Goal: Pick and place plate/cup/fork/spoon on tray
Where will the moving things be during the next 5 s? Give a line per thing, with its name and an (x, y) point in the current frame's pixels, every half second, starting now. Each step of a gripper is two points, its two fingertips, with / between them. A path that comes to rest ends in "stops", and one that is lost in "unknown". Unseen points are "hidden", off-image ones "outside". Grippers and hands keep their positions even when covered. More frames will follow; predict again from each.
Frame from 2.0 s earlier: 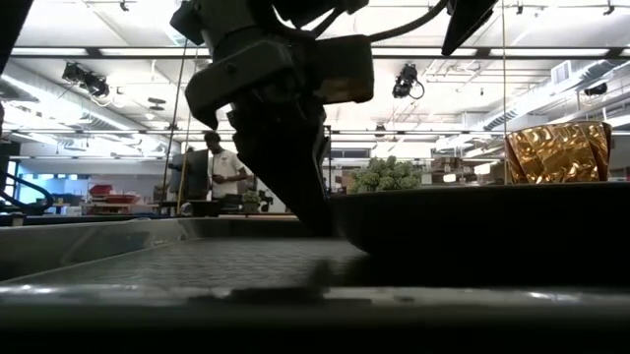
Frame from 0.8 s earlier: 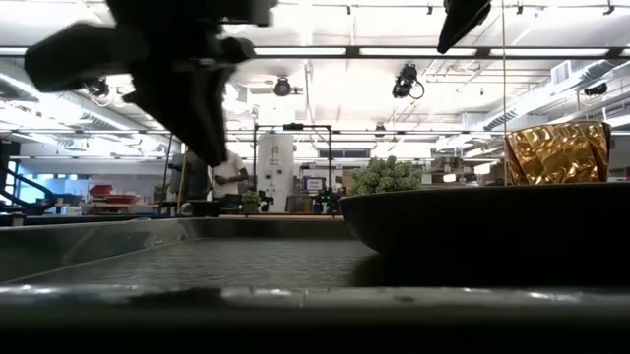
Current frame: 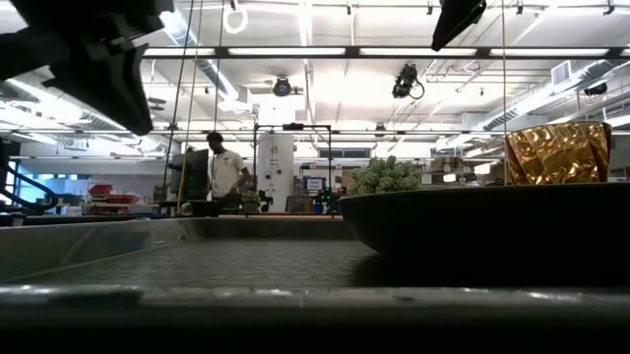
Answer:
robot's left gripper: (148, 131)/(145, 134) (107, 159)/(108, 160) (100, 178)/(107, 178) (136, 182)/(155, 177) (122, 197)/(144, 194) (126, 216)/(151, 213) (128, 229)/(150, 229) (123, 246)/(145, 247) (130, 248)/(136, 248) (126, 240)/(129, 241) (135, 229)/(139, 230)
robot's right gripper: (438, 40)/(437, 49) (429, 48)/(428, 54) (398, 52)/(399, 52) (402, 51)/(403, 51) (404, 48)/(404, 50) (400, 59)/(400, 59) (400, 54)/(399, 54) (397, 45)/(395, 47) stops

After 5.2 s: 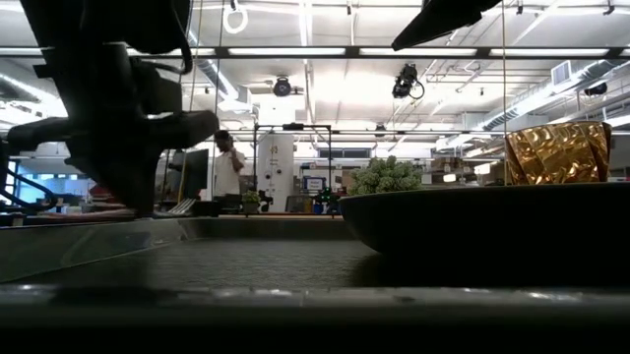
fork with orange handle: (128, 211) (178, 200) (226, 192) (255, 204) (257, 227) (250, 238) (243, 254) (229, 258) (226, 259) (230, 258) (234, 257)
robot's left gripper: (143, 215)/(147, 215) (210, 171)/(213, 170) (269, 186)/(272, 185) (291, 212)/(296, 211) (284, 224)/(289, 223) (276, 231)/(288, 229) (248, 243)/(269, 243) (235, 235)/(253, 237) (185, 229)/(196, 231) (166, 266)/(169, 271) (187, 258)/(192, 263)
robot's right gripper: (398, 44)/(395, 47) (399, 46)/(396, 49) (409, 57)/(406, 58) (411, 53)/(408, 55) (412, 53)/(409, 55) (412, 53)/(409, 55) (411, 53)/(408, 54) (410, 49)/(407, 51) stops

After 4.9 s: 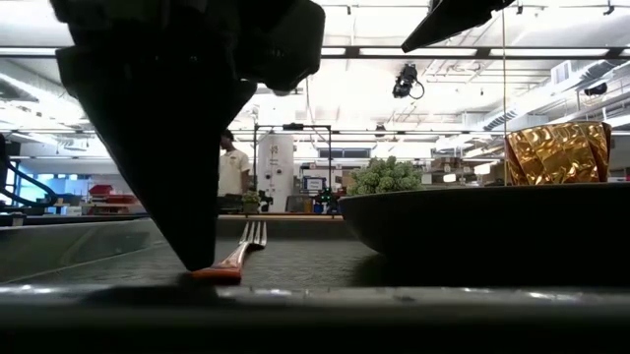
fork with orange handle: (234, 257) (234, 257) (234, 256) (235, 254) (236, 253) (236, 253) (236, 253) (242, 253) (252, 254) stops
robot's left gripper: (195, 260)/(201, 265) (190, 238)/(189, 245) (184, 258)/(176, 265) (211, 220)/(211, 220) (222, 214)/(222, 213) (234, 221)/(234, 221) (239, 237)/(239, 237) (239, 251)/(238, 251) (255, 249)/(255, 249) (243, 252)/(243, 252) (238, 245)/(237, 245)

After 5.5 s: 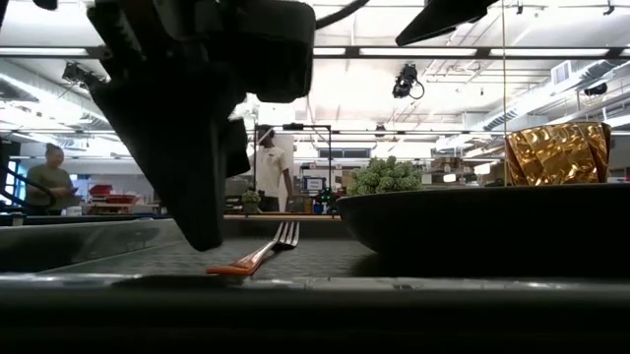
fork with orange handle: (256, 254) (261, 253) (253, 246) (253, 246) (253, 246) (258, 246) (269, 246) (275, 245) stops
robot's left gripper: (208, 246)/(208, 246) (229, 273)/(229, 273) (235, 247)/(234, 247) (240, 231)/(240, 231) (241, 231)/(241, 231) (249, 240)/(250, 241) (272, 240)/(272, 242) (264, 221)/(264, 222) (257, 220)/(259, 223) stops

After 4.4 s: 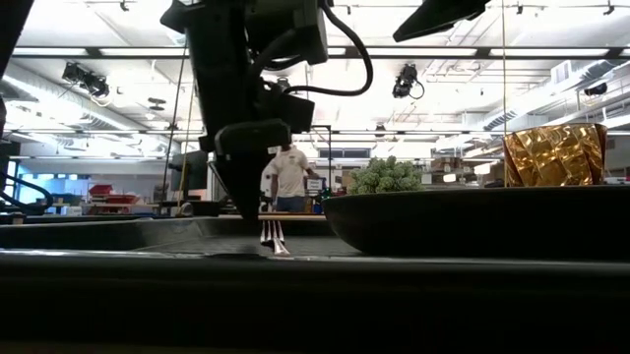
fork with orange handle: (278, 245) (280, 245) (280, 245) (288, 245) stops
robot's left gripper: (253, 223)/(255, 224) (263, 222)/(265, 223) (260, 227)/(262, 228) (282, 228)/(284, 229) (276, 187)/(278, 187) (162, 159)/(162, 164) (114, 156)/(116, 157) (86, 206)/(109, 208) (78, 224)/(103, 228) (91, 226)/(114, 229) (85, 241)/(108, 246)

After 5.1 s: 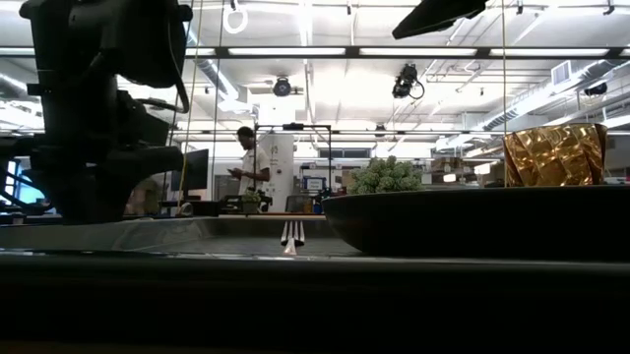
spoon with wooden handle: hidden hidden (108, 216) (159, 206) (218, 194) (211, 198) (207, 233) (221, 242) stops
robot's left gripper: (85, 242)/(107, 247) (90, 248)/(99, 250) (120, 232)/(126, 234) (172, 196)/(179, 196) (251, 197)/(261, 193) (242, 198)/(252, 193) (231, 232)/(243, 227) (227, 233)/(249, 225) (220, 226)/(241, 217) (226, 190)/(235, 179) (271, 71)/(271, 63)
robot's right gripper: (402, 30)/(397, 35) (402, 29)/(396, 35) (402, 30)/(396, 35) (402, 30)/(397, 35) (406, 36)/(400, 41) (403, 32)/(398, 37) (403, 32)/(397, 37) (403, 32)/(398, 37) (403, 31)/(397, 37) (404, 33)/(398, 39) (415, 18)/(408, 24)

